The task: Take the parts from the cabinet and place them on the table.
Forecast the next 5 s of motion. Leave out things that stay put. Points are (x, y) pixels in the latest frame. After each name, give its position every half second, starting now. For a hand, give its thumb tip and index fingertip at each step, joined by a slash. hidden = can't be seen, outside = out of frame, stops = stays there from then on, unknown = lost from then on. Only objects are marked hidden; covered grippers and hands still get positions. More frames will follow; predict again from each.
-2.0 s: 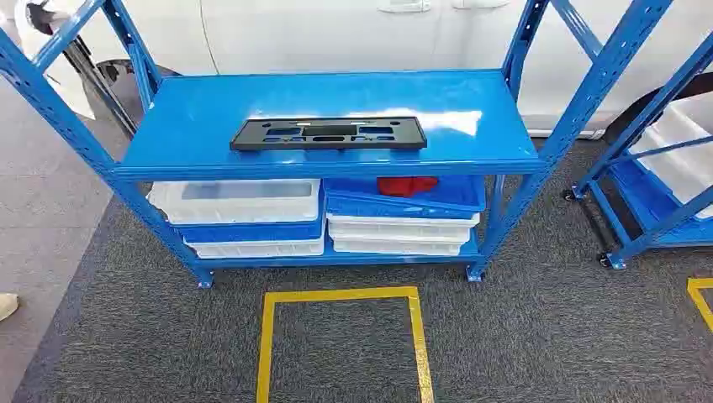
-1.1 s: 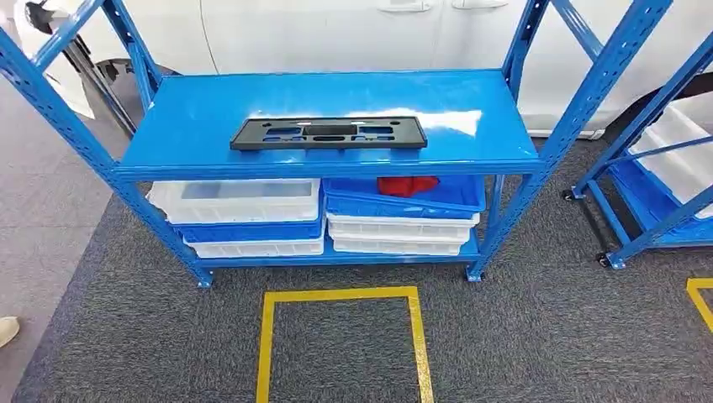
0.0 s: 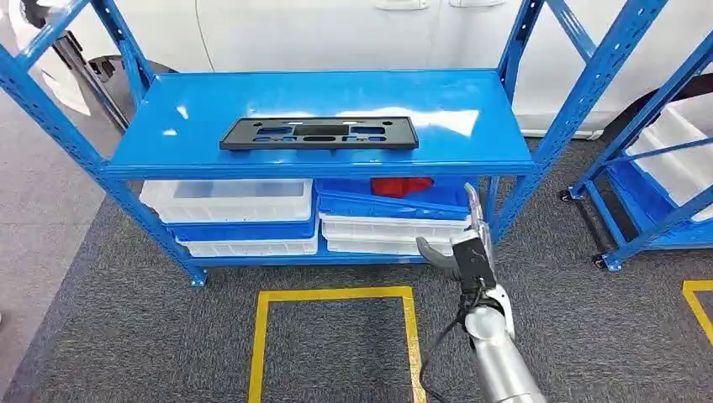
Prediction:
black license plate holder: (320, 134) (313, 134) (316, 133) (322, 132) (327, 135) (330, 139) (323, 148) (317, 157) (314, 166) (311, 174) (316, 181)
right robot hand: (420, 239)/(468, 186) (343, 224)/(368, 152) (336, 220)/(339, 149) (346, 218)/(328, 155) (356, 212)/(339, 151) (362, 207)/(346, 149) (357, 209)/(340, 152) (352, 210)/(333, 155) (344, 212)/(323, 160) (334, 219)/(311, 165) (326, 223)/(301, 169)

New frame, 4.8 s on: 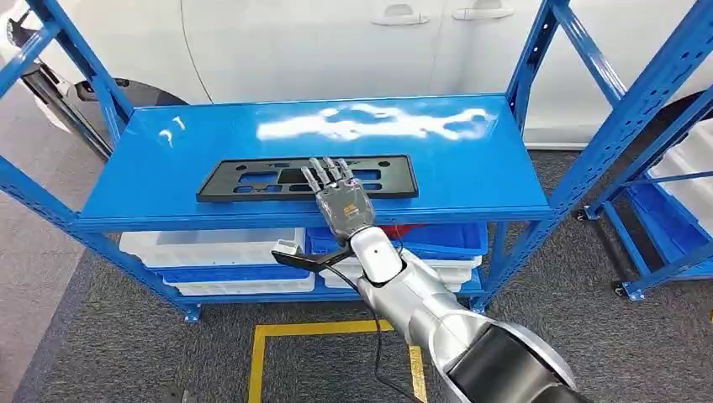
black license plate holder: (310, 178) (325, 185) (327, 194) (326, 202) (322, 208) (331, 215) (330, 216) (330, 216) (334, 217) (275, 156) (252, 178)
right robot hand: (329, 223)/(304, 168) (323, 223)/(297, 169) (321, 225)/(295, 172) (318, 227)/(293, 175) (317, 232)/(292, 185) (321, 236)/(301, 193) (324, 236)/(312, 202) (325, 234)/(316, 209) (324, 234)/(315, 210) (299, 202)/(291, 168) (287, 244)/(279, 194)

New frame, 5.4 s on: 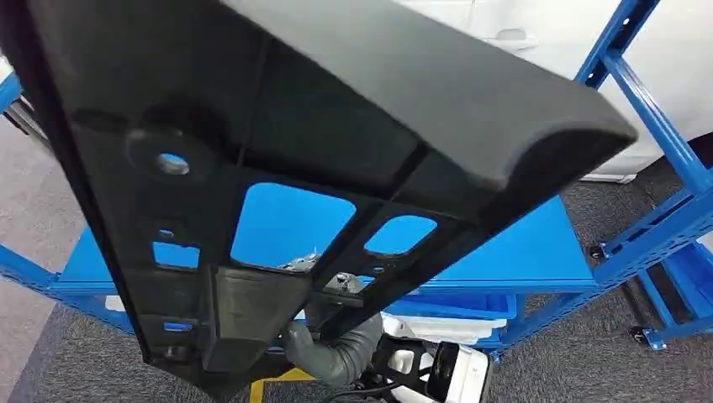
black license plate holder: (273, 262) (278, 271) (287, 269) (308, 274) (308, 284) (321, 275) (303, 274) (299, 269) (298, 273) (297, 277) (297, 281)
right robot hand: (293, 328)/(283, 266) (301, 340)/(289, 278) (309, 332)/(301, 278) (328, 334)/(317, 281) (329, 345)/(315, 289) (341, 337)/(332, 279) (331, 332)/(321, 278) (333, 323)/(316, 273) (332, 328)/(315, 278) (331, 332)/(314, 282) (331, 336)/(314, 286)

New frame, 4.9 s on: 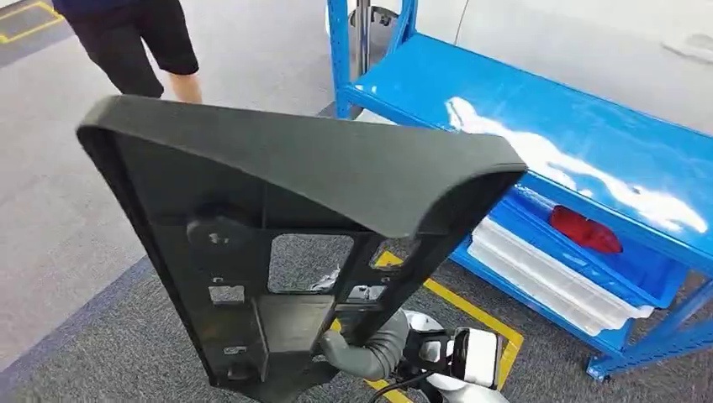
black license plate holder: (296, 281) (302, 281) (303, 281) (300, 280) (296, 280) (290, 281) (284, 283) (277, 286) (275, 282) (280, 282) (290, 280)
right robot hand: (330, 336)/(313, 286) (334, 337)/(317, 287) (333, 336)/(317, 285) (329, 335)/(316, 283) (326, 333)/(314, 282) (322, 334)/(313, 285) (318, 337)/(312, 290) (314, 338)/(310, 292) (314, 334)/(311, 290) (317, 335)/(314, 289) (324, 333)/(320, 288)

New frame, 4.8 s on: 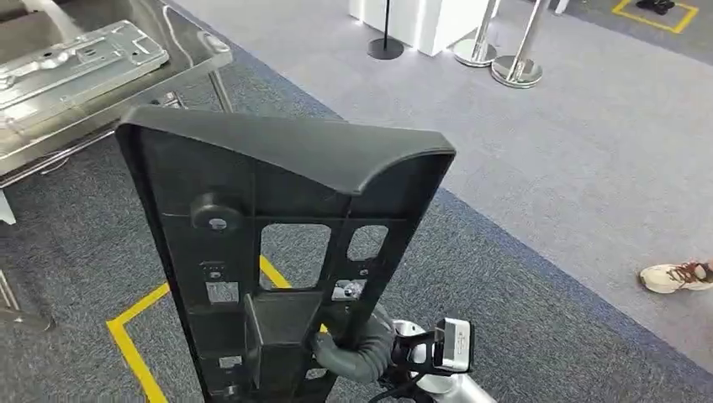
black license plate holder: (283, 283) (297, 277) (299, 275) (304, 270) (308, 266) (319, 263) (325, 257) (329, 254) (329, 253) (332, 253) (344, 248)
right robot hand: (320, 336)/(316, 289) (329, 330)/(325, 286) (332, 327)/(328, 283) (333, 324)/(331, 280) (335, 323)/(334, 277) (341, 322)/(343, 274) (346, 319)/(350, 271) (349, 316)/(352, 268) (349, 315)/(352, 267) (350, 316)/(354, 267) (360, 316)/(365, 265)

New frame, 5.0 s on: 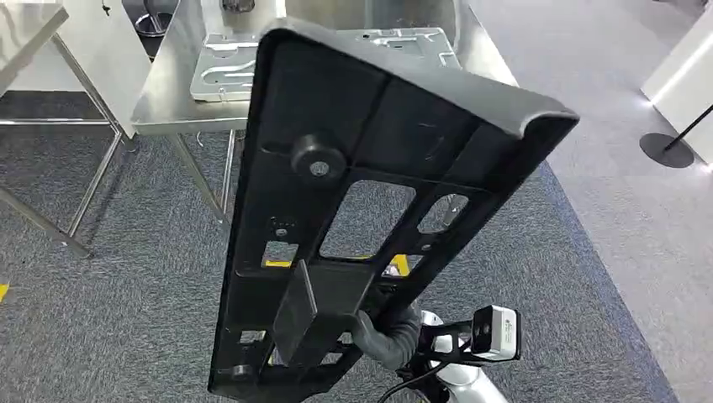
black license plate holder: (344, 248) (341, 243) (335, 244) (338, 242) (335, 244) (337, 242) (336, 238) (333, 235) (312, 227) (430, 134) (507, 22)
right robot hand: (360, 316)/(365, 265) (355, 312)/(363, 260) (352, 311)/(359, 260) (353, 308)/(361, 259) (353, 311)/(359, 260) (353, 308)/(360, 259) (351, 306)/(359, 258) (348, 302)/(355, 254) (333, 288)/(339, 242) (430, 193)/(444, 152) (505, 39)/(535, 9)

